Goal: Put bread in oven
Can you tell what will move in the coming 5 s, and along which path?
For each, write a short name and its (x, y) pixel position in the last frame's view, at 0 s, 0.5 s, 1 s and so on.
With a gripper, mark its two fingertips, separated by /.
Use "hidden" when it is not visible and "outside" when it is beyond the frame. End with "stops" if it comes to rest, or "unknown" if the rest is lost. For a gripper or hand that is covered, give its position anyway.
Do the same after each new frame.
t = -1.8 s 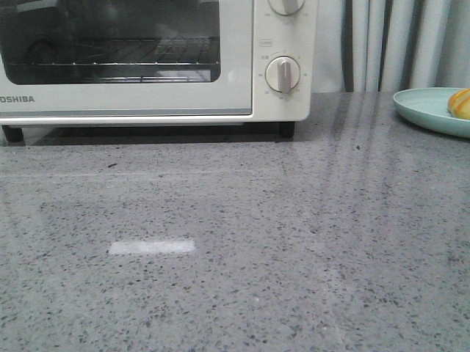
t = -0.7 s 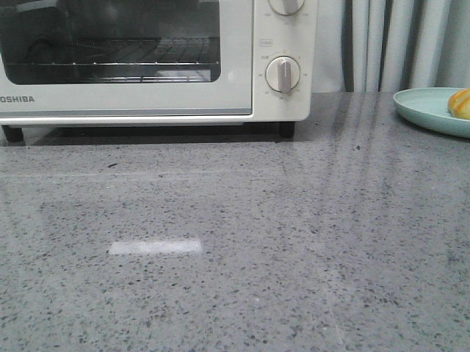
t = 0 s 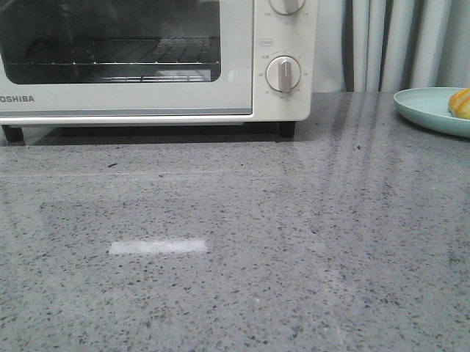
oven door with glass window: (123, 51) (123, 51) (123, 51) (124, 52) (124, 54) (124, 70) (123, 109) (122, 149) stops

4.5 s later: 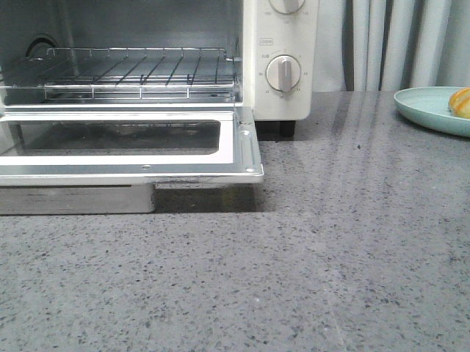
golden croissant: (463, 103) hidden hidden hidden (95, 29) (112, 43) (118, 49) stops
right gripper: outside outside outside outside (115, 34)/(128, 31) (120, 42)/(146, 43) (99, 21)/(159, 28) outside outside outside outside

